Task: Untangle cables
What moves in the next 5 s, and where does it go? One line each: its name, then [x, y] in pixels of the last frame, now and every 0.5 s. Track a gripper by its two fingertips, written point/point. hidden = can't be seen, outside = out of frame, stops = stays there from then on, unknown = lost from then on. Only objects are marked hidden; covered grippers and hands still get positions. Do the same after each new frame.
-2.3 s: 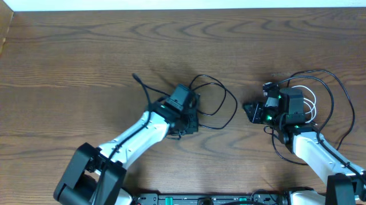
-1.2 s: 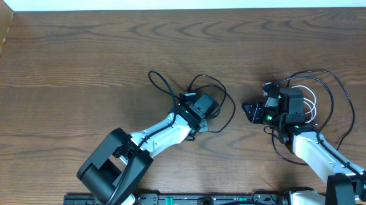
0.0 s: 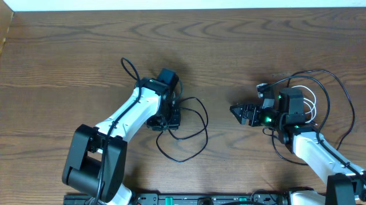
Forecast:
short black cable: [186, 129] [186, 129] [187, 129] [189, 129] [191, 130] [194, 132] stops
robot's left gripper: [171, 125]/[180, 125] [169, 119]/[178, 119] [174, 118]/[178, 118] [178, 114]/[183, 113] [181, 114]/[182, 114] [188, 121]/[189, 121] [190, 123]/[191, 123] [189, 120]/[190, 120] [189, 115]/[190, 115] [185, 113]/[192, 111] [163, 105]/[182, 101]
robot's right gripper: [231, 107]/[247, 107] [230, 108]/[245, 108] [230, 108]/[245, 108] [226, 116]/[240, 118] [210, 137]/[224, 138] [205, 134]/[216, 136] [201, 136]/[207, 137] [203, 137]/[207, 138] stops

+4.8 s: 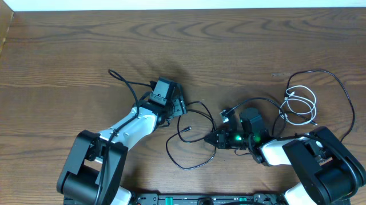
short black cable: [194, 134] [194, 134] [194, 134] [200, 131] [215, 124] [236, 109] [259, 89] [266, 88] [269, 91] [273, 101] [275, 95]
robot's left gripper: [170, 106]/[188, 102] [143, 105]/[164, 99] [135, 106]/[158, 98] stops
robot's right gripper: [205, 139]/[205, 139] [205, 139]/[205, 139] [205, 138]/[205, 138] [206, 144]/[206, 144] [225, 130]/[225, 130] [234, 79]/[234, 79] [278, 68]/[278, 68] [281, 72]/[281, 72] [264, 74]/[292, 75] [253, 80]/[284, 81] [239, 106]/[265, 107]

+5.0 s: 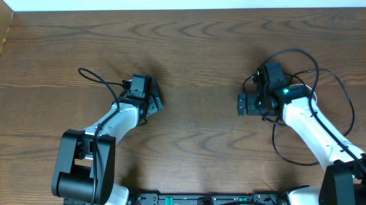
robot's right gripper: [239, 106]/[265, 107] [233, 121]/[257, 122] [233, 121]/[257, 122] [233, 121]/[257, 122] [233, 121]/[257, 122] [234, 126]/[259, 127] [238, 137]/[262, 136] [241, 149]/[265, 146] [242, 148]/[265, 145] [242, 141]/[266, 136] [246, 135]/[270, 127]

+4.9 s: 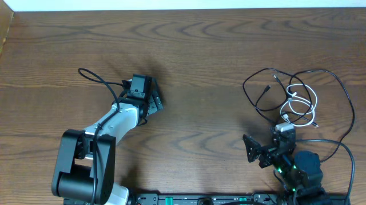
robot's right gripper: [245, 136]/[270, 128] [246, 135]/[271, 126] [246, 135]/[271, 126] [250, 124]/[275, 114] [251, 123]/[277, 114] [255, 120]/[282, 108] [253, 122]/[279, 114] stops

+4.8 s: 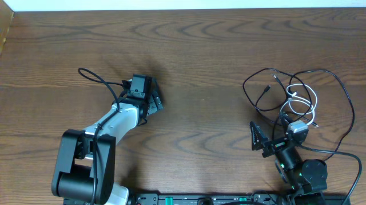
robot's left gripper: [134, 105]/[158, 98] [134, 105]/[158, 98] [134, 105]/[158, 98] [134, 105]/[158, 98] [134, 105]/[158, 98] [134, 105]/[158, 98] [134, 105]/[158, 98] [134, 105]/[158, 98] [135, 106]/[158, 99] [135, 99]/[159, 91] [133, 93]/[157, 84]

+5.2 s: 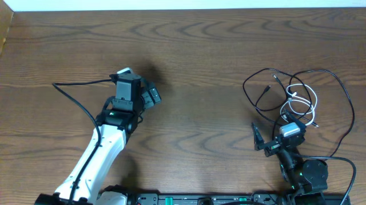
robot's left gripper: [132, 91]/[157, 82] [129, 88]/[155, 79] [128, 86]/[154, 77] [126, 88]/[152, 79] [122, 95]/[149, 86] [124, 115]/[149, 106] [124, 132]/[149, 124] [124, 130]/[148, 124] [119, 127]/[143, 121] [113, 126]/[137, 119] [109, 111]/[133, 107]

